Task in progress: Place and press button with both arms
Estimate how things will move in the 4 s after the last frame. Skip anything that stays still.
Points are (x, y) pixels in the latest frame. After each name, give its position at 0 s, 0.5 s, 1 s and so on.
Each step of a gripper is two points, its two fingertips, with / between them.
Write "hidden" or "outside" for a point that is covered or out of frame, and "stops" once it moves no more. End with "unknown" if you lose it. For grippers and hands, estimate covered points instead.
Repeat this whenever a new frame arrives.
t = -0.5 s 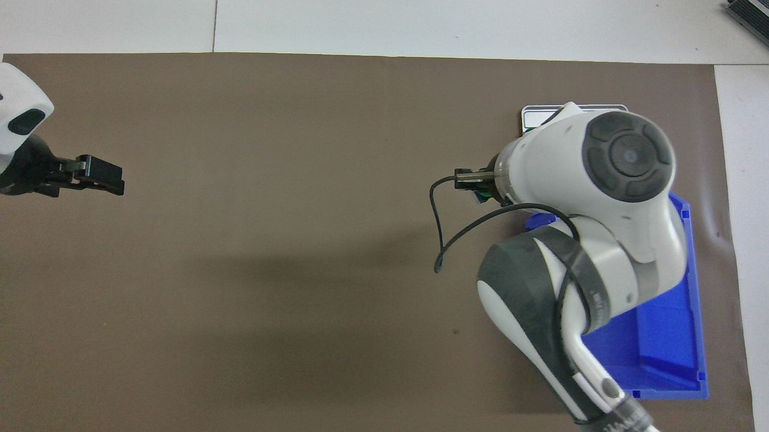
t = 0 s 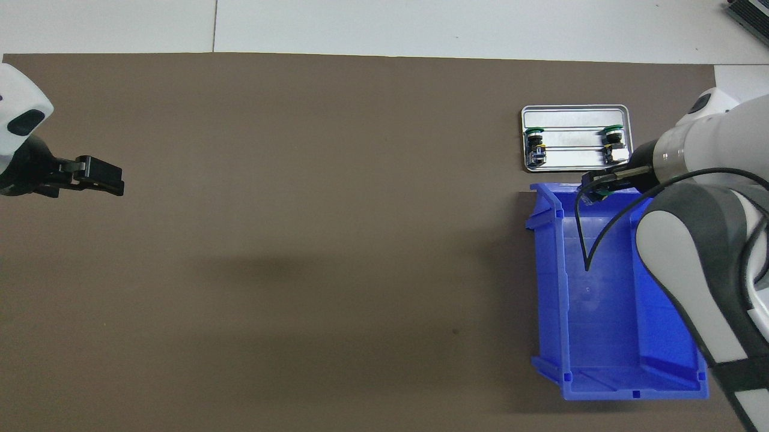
robot's right gripper: (607, 184)/(586, 187) (623, 209)/(604, 211) (606, 216)/(588, 217) (600, 222)/(581, 223) (618, 217)/(578, 218) (652, 223)/(601, 219) (718, 208)/(654, 201) (725, 201)/(659, 195) (717, 203)/(652, 197)

